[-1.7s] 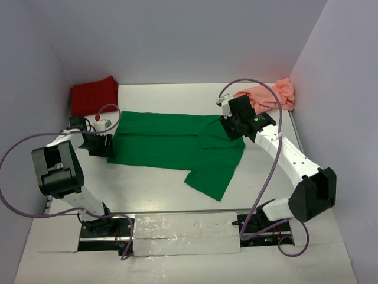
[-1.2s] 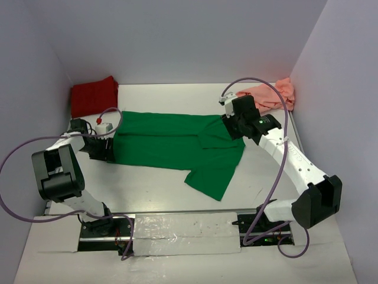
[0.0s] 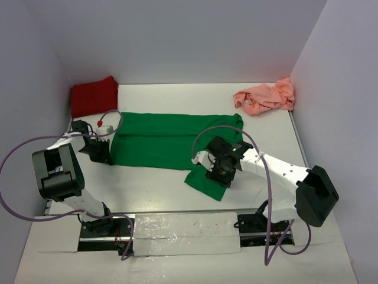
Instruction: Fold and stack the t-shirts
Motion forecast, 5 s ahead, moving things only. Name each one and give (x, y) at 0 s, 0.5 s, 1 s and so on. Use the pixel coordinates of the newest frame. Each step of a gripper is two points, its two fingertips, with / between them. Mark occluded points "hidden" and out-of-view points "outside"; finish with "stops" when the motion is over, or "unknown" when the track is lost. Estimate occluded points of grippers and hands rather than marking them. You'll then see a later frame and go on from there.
green t-shirt: (182, 146) (182, 146) (181, 147) (181, 147) (180, 146) (179, 144) (179, 139) (179, 136) (180, 134) stops
robot's left gripper: (112, 163)/(112, 163) (112, 164)/(112, 164) (112, 165)/(112, 165) (112, 167)/(112, 167) (111, 166)/(111, 166) (108, 157)/(108, 157) (108, 150)/(108, 150) (110, 147)/(110, 147) (113, 138)/(113, 138) (117, 137)/(118, 137) (107, 129)/(122, 130)
robot's right gripper: (223, 186)/(225, 177) (219, 200)/(219, 190) (216, 201)/(216, 193) (216, 196)/(216, 196) (217, 181)/(217, 181) (223, 156)/(223, 156) (228, 138)/(228, 138) (228, 125)/(228, 125) (228, 118)/(228, 118) (226, 118)/(226, 118) (223, 116)/(228, 111)

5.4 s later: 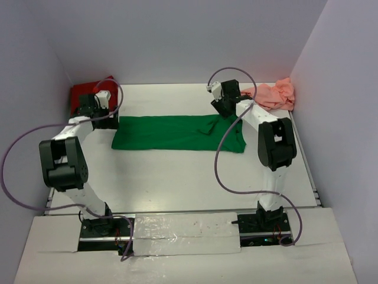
robot's left gripper: (101, 124)/(118, 125) (115, 110)/(131, 115) (120, 121)/(135, 126) (118, 120)/(133, 125) (117, 120)/(133, 125) (117, 121)/(132, 126) (117, 121)/(133, 126) (118, 123)/(134, 128) (129, 128)/(129, 128) stops
robot's right gripper: (224, 114)/(229, 109) (224, 107)/(224, 107) (214, 133)/(214, 133) (207, 139)/(207, 139) (209, 138)/(209, 138) (207, 133)/(207, 133) (208, 125)/(208, 125) (204, 110)/(204, 110) (213, 113)/(213, 113) (224, 122)/(224, 122) (223, 119)/(223, 119)

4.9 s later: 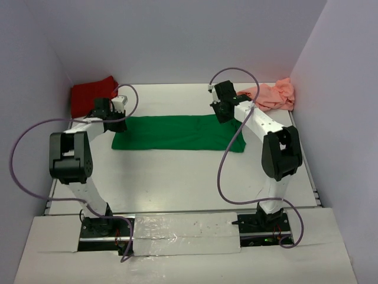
green t-shirt: (180, 133) (180, 133) (182, 140) (181, 144) (181, 148) stops
robot's left gripper: (127, 128)/(127, 128) (129, 128)/(129, 128) (128, 147)/(128, 147) (148, 173)/(148, 173) (165, 165)/(165, 165) (141, 172)/(141, 172) (132, 170)/(135, 177) (136, 171)/(138, 176) (137, 176)/(137, 176) (133, 173)/(133, 173) (128, 165)/(131, 169)
robot's right gripper: (223, 121)/(223, 121) (225, 117)/(225, 117) (228, 111)/(228, 111) (227, 107)/(227, 107) (229, 112)/(229, 112) (229, 112)/(229, 112) (226, 113)/(226, 113) (226, 114)/(226, 114) (226, 114)/(226, 114) (225, 115)/(225, 115) (227, 122)/(227, 122)

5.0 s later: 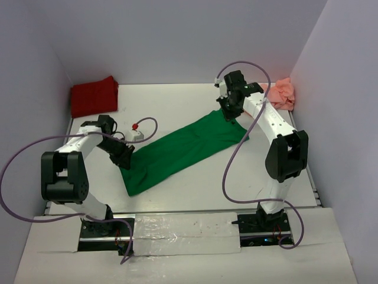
green t-shirt: (180, 151) (180, 151) (178, 149) (175, 144) (175, 144) (175, 144) (172, 144) (175, 136) (180, 130) stops
robot's left gripper: (129, 167)/(130, 168) (104, 120)/(117, 125) (90, 108)/(104, 109) (85, 109)/(99, 109) (87, 109)/(100, 110) (90, 110)/(102, 111) (93, 112)/(105, 113) (92, 114)/(103, 115) (92, 113)/(103, 114) (94, 118)/(105, 120) (93, 117)/(105, 119)
robot's right gripper: (227, 121)/(227, 121) (227, 136)/(227, 136) (218, 128)/(218, 128) (195, 105)/(195, 105) (202, 98)/(202, 98) (208, 127)/(208, 127) (199, 136)/(199, 136) (195, 117)/(195, 117) (227, 112)/(227, 112) (179, 109)/(182, 107) (171, 145)/(171, 145)

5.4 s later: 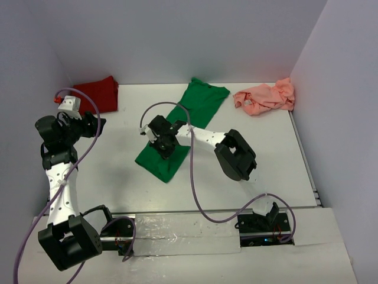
green t-shirt: (181, 129) (185, 130) (196, 134) (203, 136) stops
robot's right gripper: (163, 158)/(163, 158) (173, 168)/(173, 168) (208, 177)/(208, 177) (199, 164)/(200, 162) (203, 170)/(206, 164) (211, 180)/(214, 174) (210, 182)/(212, 177) (210, 178)/(211, 177) (210, 177)/(210, 177) (204, 177)/(204, 177) (198, 188)/(198, 188)

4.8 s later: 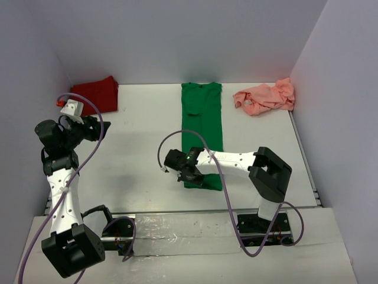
green t-shirt: (203, 136) (200, 139) (200, 139) (200, 139) (200, 139) (200, 139) (200, 139) (200, 140) (201, 146) (200, 141) (199, 137)
robot's right gripper: (201, 181)/(201, 181) (196, 194)/(196, 189) (187, 185)/(189, 176) (202, 188)/(204, 179) (199, 194)/(200, 185) (198, 199)/(199, 190) (196, 193)/(197, 185) (198, 179)/(198, 179) (198, 196)/(198, 196) (199, 170)/(199, 170) (198, 135)/(198, 135)

